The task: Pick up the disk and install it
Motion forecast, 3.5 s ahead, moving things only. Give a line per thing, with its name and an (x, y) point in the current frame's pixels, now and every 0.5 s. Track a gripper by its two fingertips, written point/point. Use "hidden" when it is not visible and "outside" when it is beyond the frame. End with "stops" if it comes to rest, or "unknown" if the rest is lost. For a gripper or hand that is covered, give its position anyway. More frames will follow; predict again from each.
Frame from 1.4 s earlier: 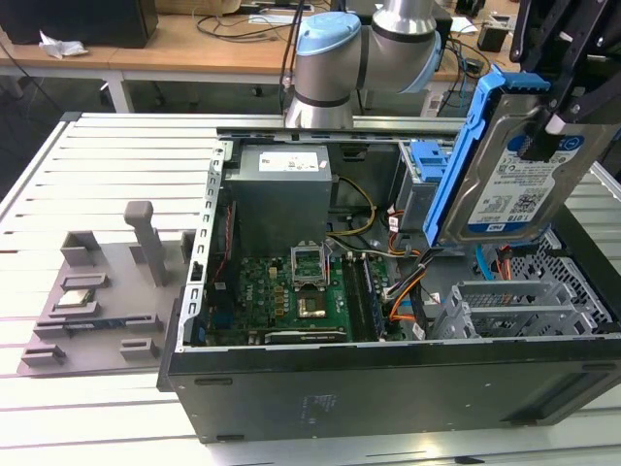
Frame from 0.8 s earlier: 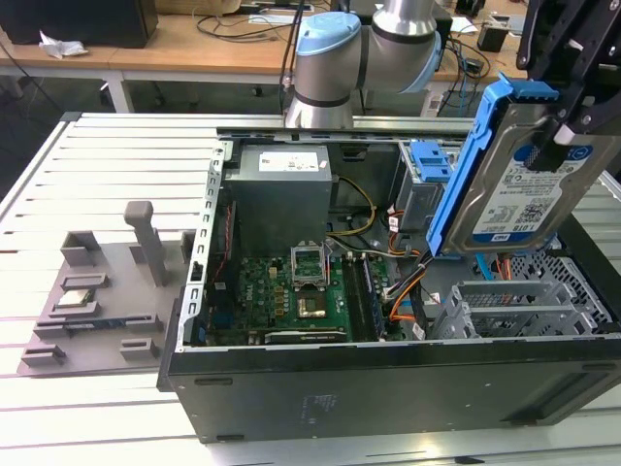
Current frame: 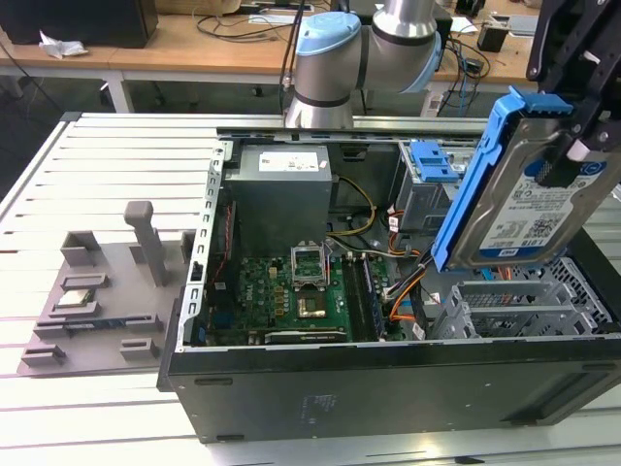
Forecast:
hard drive in blue caddy: (535, 186) (539, 196) (546, 206) (553, 218) (558, 230) (561, 239) stops
black robot gripper: (554, 181)/(548, 170) (561, 190)/(555, 180) (569, 203)/(563, 192) (577, 216)/(571, 205) (583, 228)/(577, 217) (586, 239)/(580, 229) (586, 244)/(580, 233) (583, 240)/(577, 229)

